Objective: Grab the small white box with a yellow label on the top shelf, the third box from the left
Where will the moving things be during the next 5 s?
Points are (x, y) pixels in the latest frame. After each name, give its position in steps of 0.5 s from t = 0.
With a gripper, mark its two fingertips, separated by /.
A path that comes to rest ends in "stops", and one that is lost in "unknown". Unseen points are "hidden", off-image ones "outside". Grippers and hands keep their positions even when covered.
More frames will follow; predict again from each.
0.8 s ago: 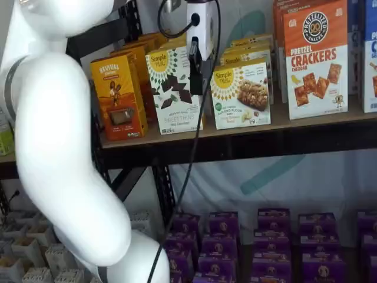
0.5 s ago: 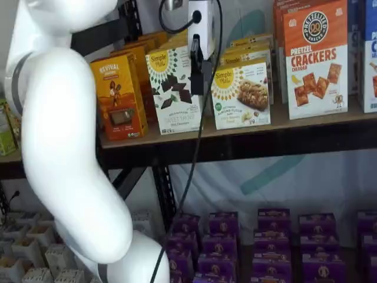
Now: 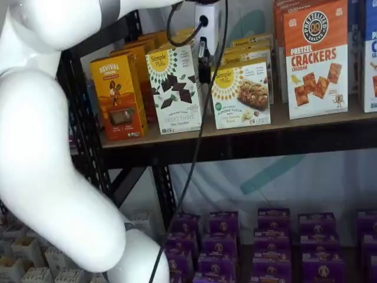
small white and yellow almond flour bar box: (240, 94) (240, 94) (240, 94) (240, 94) (240, 94) (240, 94) (240, 94) (240, 94) (236, 97) (225, 103) (219, 107)
gripper: (205, 82)/(213, 56) (223, 81)/(227, 56) (227, 84)/(231, 65) (228, 90)/(232, 75) (229, 96)/(233, 82) (230, 96)/(233, 85) (229, 94)/(232, 85) (230, 93)/(232, 84) (229, 93)/(231, 86) (220, 95)/(222, 89) (195, 110)/(199, 103)

